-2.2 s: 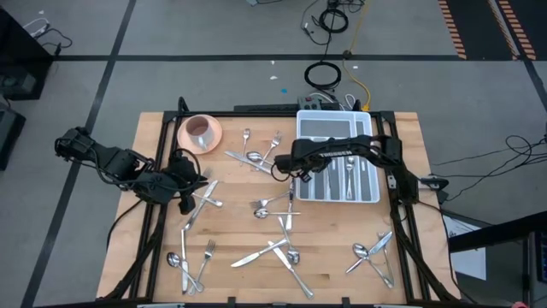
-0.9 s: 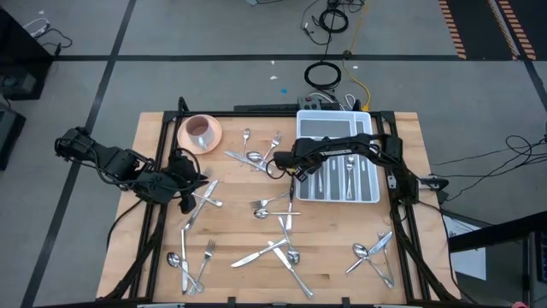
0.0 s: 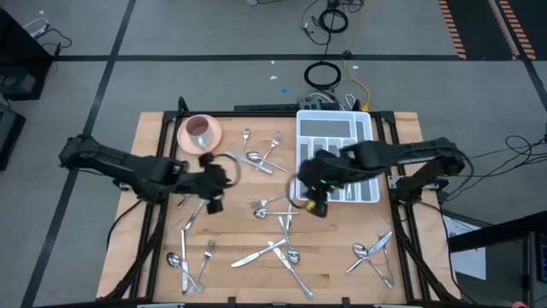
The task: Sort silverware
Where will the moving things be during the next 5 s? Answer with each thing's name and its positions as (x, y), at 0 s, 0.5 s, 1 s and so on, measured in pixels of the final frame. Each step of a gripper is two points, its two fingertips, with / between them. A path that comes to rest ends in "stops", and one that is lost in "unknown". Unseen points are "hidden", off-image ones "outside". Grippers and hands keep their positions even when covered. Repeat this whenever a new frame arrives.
robot's left gripper: (231, 181)/(232, 185) (246, 167)/(246, 170) (242, 138)/(243, 141) (247, 154)/(248, 158) (248, 163)/(247, 174) (258, 158)/(255, 170) (254, 158)/(250, 169) (255, 158)/(250, 169) (256, 161)/(251, 172) (255, 165)/(251, 175) (250, 165)/(250, 166)
robot's right gripper: (304, 197)/(306, 188) (332, 240)/(332, 228) (345, 251)/(348, 239) (330, 209)/(335, 198) (327, 216)/(331, 205) (327, 215)/(332, 204) (329, 214)/(334, 203) stops

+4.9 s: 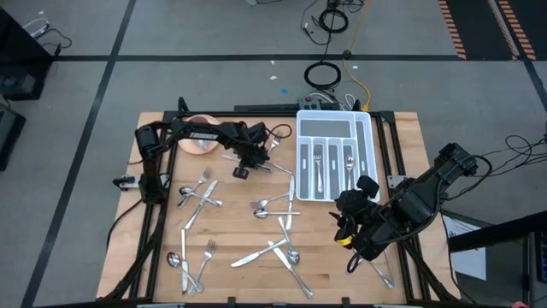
silver table knife: (246, 163) (244, 163) (253, 157) hidden hidden (297, 159) (300, 163) (303, 168) (304, 170) stops
robot's left gripper: (251, 165)/(251, 167) (248, 164)/(247, 166) (258, 157)/(258, 158) (276, 150)/(275, 152) (294, 149)/(293, 150) (299, 169)/(297, 169) (305, 169)/(303, 169) (303, 178)/(302, 178) (308, 179)/(303, 180) (316, 154)/(312, 158) (223, 128)/(226, 134)
robot's right gripper: (330, 212)/(335, 201) (330, 212)/(336, 201) (331, 211)/(336, 201) (334, 208)/(340, 198) (335, 207)/(341, 197) (334, 207)/(340, 197) (333, 208)/(340, 198) (332, 207)/(339, 197) (331, 207)/(338, 198) (330, 203)/(337, 194) (329, 196)/(337, 187)

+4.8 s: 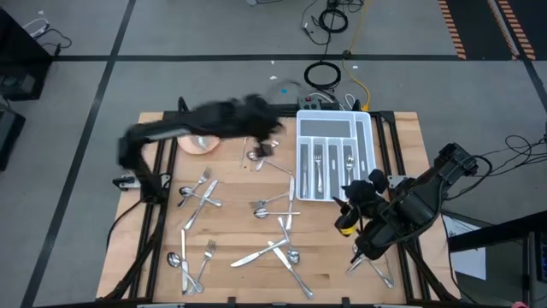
silver table knife: (259, 253) (259, 253) (259, 253) (259, 253) (259, 252) (260, 251) (263, 234) (270, 191) (276, 155) (288, 145) (333, 135)
robot's left gripper: (269, 122)/(271, 129) (187, 147)/(189, 152) (186, 171)/(187, 177) (180, 167)/(181, 173) (177, 165)/(178, 171) (177, 165)/(178, 171) (176, 165)/(177, 171) (176, 164)/(177, 170) (177, 161)/(178, 167) stops
robot's right gripper: (335, 196)/(342, 187) (292, 211)/(298, 201) (263, 244)/(262, 233) (254, 255)/(251, 245) (260, 257)/(258, 247) (268, 247)/(268, 247) (258, 246)/(258, 246) (263, 203)/(263, 203) (286, 154)/(286, 154) (288, 152)/(288, 152) (350, 127)/(350, 127)

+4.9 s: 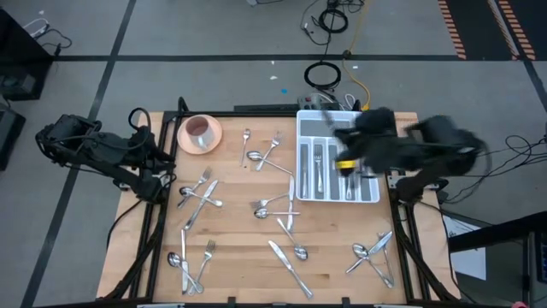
silver table knife: (334, 134) (327, 140) (314, 152) (306, 159) (305, 163) (303, 169) (302, 169) stops
robot's left gripper: (177, 160)/(178, 166) (178, 155)/(179, 161) (178, 155)/(179, 161) (178, 154)/(179, 160) (178, 154)/(179, 160) (178, 153)/(179, 159) (178, 153)/(179, 159) (187, 176)/(187, 184) (201, 216)/(200, 224) (204, 227)/(202, 238) (213, 232)/(209, 245)
robot's right gripper: (336, 132)/(336, 132) (337, 147)/(337, 147) (307, 161)/(307, 161) (305, 167)/(305, 167) (305, 167)/(305, 167) (301, 172)/(301, 172) (299, 173)/(302, 173) (290, 164)/(298, 160) (304, 153)/(312, 145) (308, 165)/(315, 155) (308, 169)/(314, 159)

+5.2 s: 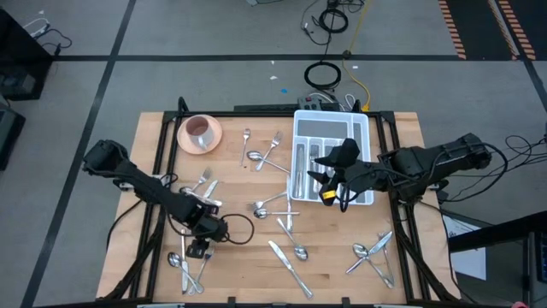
silver fork: (203, 266) (203, 266) (217, 255) (240, 227) (271, 196) (293, 174) (306, 162) (313, 162) (313, 165) (312, 169) (312, 170)
robot's left gripper: (211, 234)/(207, 246) (212, 245)/(211, 248) (220, 235)/(220, 235) (240, 210)/(240, 210) (266, 173)/(266, 173) (288, 153)/(288, 153) (305, 134)/(305, 134) (308, 144)/(308, 144) (305, 154)/(305, 154) (310, 157)/(309, 158) (317, 150)/(315, 154)
robot's right gripper: (308, 172)/(314, 162) (309, 176)/(315, 165) (310, 178)/(316, 167) (310, 180)/(316, 169) (319, 190)/(323, 178) (324, 189)/(328, 178) (325, 183)/(329, 172) stops

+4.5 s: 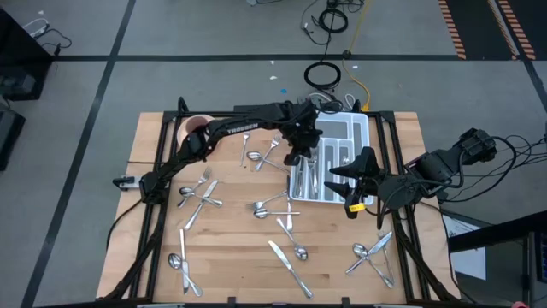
silver spoon: (184, 273) (184, 273) (184, 273) (184, 273) (184, 273) (184, 273) (184, 273) (184, 273) (184, 273) (185, 271) (193, 265)
robot's left gripper: (310, 157)/(309, 158) (317, 150)/(315, 154) (314, 146)/(314, 152) (262, 189)/(262, 197) (208, 224)/(214, 227) (180, 259)/(181, 266) (182, 262)/(179, 268) (182, 271)/(179, 276) (182, 270)/(179, 275) (181, 271)/(181, 271) (188, 263)/(188, 263)
robot's right gripper: (325, 183)/(330, 171) (325, 183)/(330, 172) (325, 183)/(330, 172) (327, 191)/(332, 180) (322, 201)/(327, 189) (312, 206)/(317, 194) (307, 208)/(312, 196) stops

